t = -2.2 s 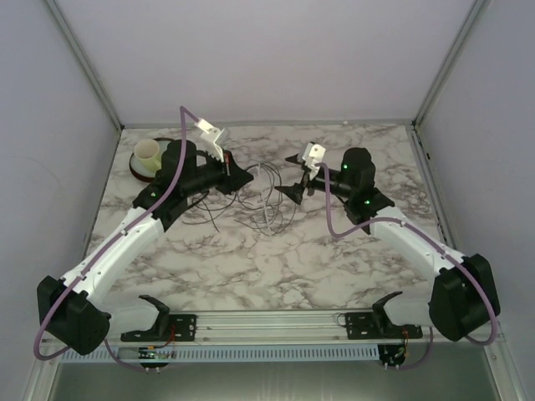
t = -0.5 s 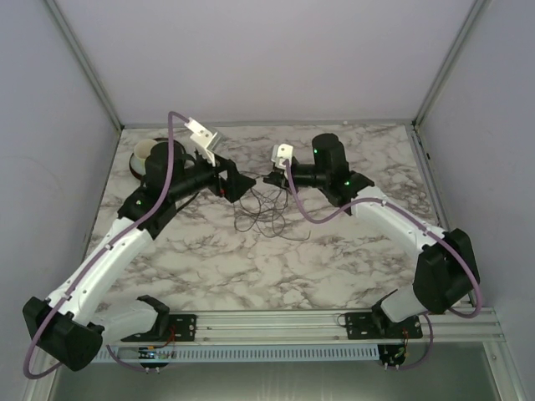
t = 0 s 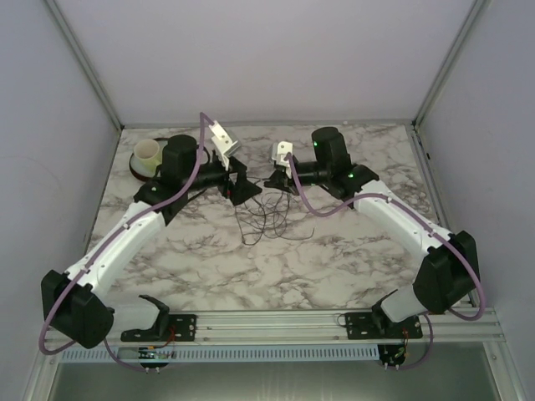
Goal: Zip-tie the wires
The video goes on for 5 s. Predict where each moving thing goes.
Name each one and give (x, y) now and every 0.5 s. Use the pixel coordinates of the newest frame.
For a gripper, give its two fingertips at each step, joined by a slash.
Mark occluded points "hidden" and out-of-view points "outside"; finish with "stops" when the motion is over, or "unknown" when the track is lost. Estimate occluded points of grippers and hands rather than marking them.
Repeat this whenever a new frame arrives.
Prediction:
white zip tie: (269, 206) (270, 207) (270, 208) (266, 206) (265, 207) (265, 209) (266, 211) (265, 212) (265, 216) (267, 218) (270, 217)
robot's left gripper: (248, 169)/(262, 189) (263, 184)/(265, 190) (264, 188)/(265, 189) (257, 182)/(257, 183) (256, 182)/(257, 183) (257, 187)/(258, 187) (258, 189)/(258, 189) (257, 189)/(258, 190) (255, 201)/(255, 201) (254, 206)/(255, 207) (248, 195)/(257, 205)
robot's right gripper: (264, 185)/(264, 184) (266, 187)/(266, 187) (268, 187)/(269, 179) (287, 189)/(292, 171) (289, 202)/(292, 196) (286, 188)/(287, 185) (276, 185)/(277, 181) (275, 181)/(275, 181) (279, 184)/(279, 183) (283, 185)/(283, 184) (282, 187)/(282, 186)

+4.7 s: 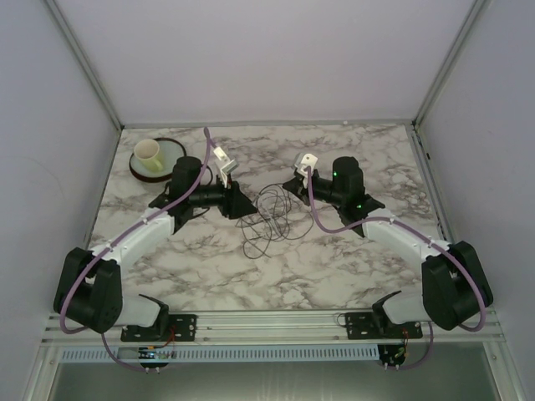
bundle of thin dark wires: (268, 219) (268, 217) (268, 217) (268, 216) (268, 214) (269, 213) (269, 213) (270, 212) (273, 211) stops
robot's left gripper: (252, 202)/(257, 209) (249, 186)/(259, 197) (255, 184)/(262, 194) (261, 187)/(267, 195) (264, 193)/(266, 196) (264, 194)/(265, 195) stops
robot's right gripper: (282, 185)/(283, 185) (282, 187)/(282, 186) (281, 187)/(281, 187) (281, 186)/(281, 185) (281, 184)/(282, 184) (283, 180)/(283, 180) (285, 178)/(286, 177) (290, 174)/(290, 174) (301, 164)/(302, 164) (307, 160)/(308, 159) (307, 161)/(308, 159)

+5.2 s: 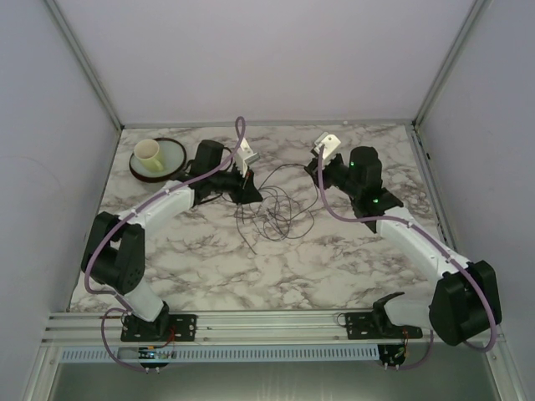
bundle of thin dark wires: (274, 210) (272, 211) (265, 210) (254, 212) (249, 215) (245, 213) (251, 212) (264, 212) (271, 213) (277, 217) (279, 218)
white zip tie: (267, 215) (265, 215) (260, 211) (254, 212) (249, 215) (244, 222) (243, 230) (251, 231) (256, 225) (263, 220) (267, 219)
robot's left gripper: (262, 198)/(263, 199) (259, 197)/(260, 199) (256, 193)/(257, 194) (251, 197)/(253, 198) (253, 198)/(254, 199) (248, 220)/(249, 220) (251, 226)/(252, 226) (258, 224)/(259, 224) (256, 220)/(259, 220) (245, 209)/(263, 210) (233, 197)/(255, 199)
robot's right gripper: (305, 167)/(312, 160) (311, 175)/(324, 161) (280, 202)/(294, 175) (259, 200)/(272, 174) (244, 195)/(259, 172) (263, 167)/(288, 154) (303, 165)/(331, 155) (321, 173)/(349, 163) (322, 185)/(347, 171) (325, 196)/(350, 181) (323, 191)/(347, 178)

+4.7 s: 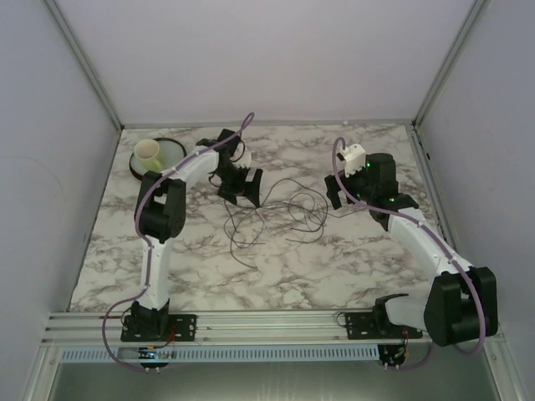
white zip tie: (264, 219) (270, 219) (271, 221) (271, 221) (264, 225) (259, 230) stops
robot's left gripper: (237, 204)/(258, 205) (239, 197)/(259, 199) (258, 200)/(270, 204) (260, 208)/(266, 210) (262, 214)/(262, 214) (255, 224)/(256, 224) (249, 213)/(260, 216) (230, 170)/(253, 176) (199, 171)/(224, 171) (172, 176)/(200, 171) (163, 194)/(191, 190)
robot's right gripper: (327, 194)/(352, 180) (321, 185)/(346, 174) (320, 181)/(345, 171) (320, 181)/(345, 171) (322, 180)/(347, 170) (349, 159)/(379, 156) (359, 157)/(390, 157) (364, 171)/(394, 173) (374, 195)/(403, 200) stops

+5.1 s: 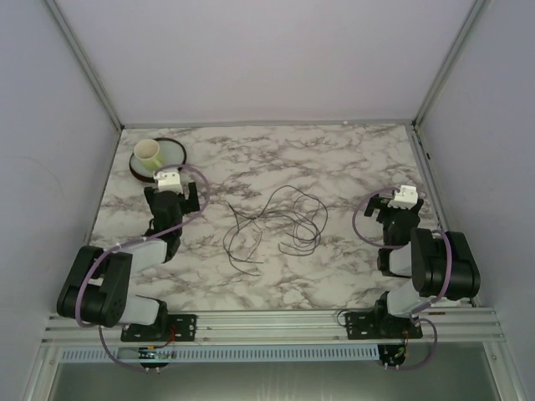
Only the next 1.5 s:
robot's left gripper: (162, 195)/(190, 191) (161, 190)/(189, 186) (157, 210)/(185, 206) (151, 207)/(179, 200)

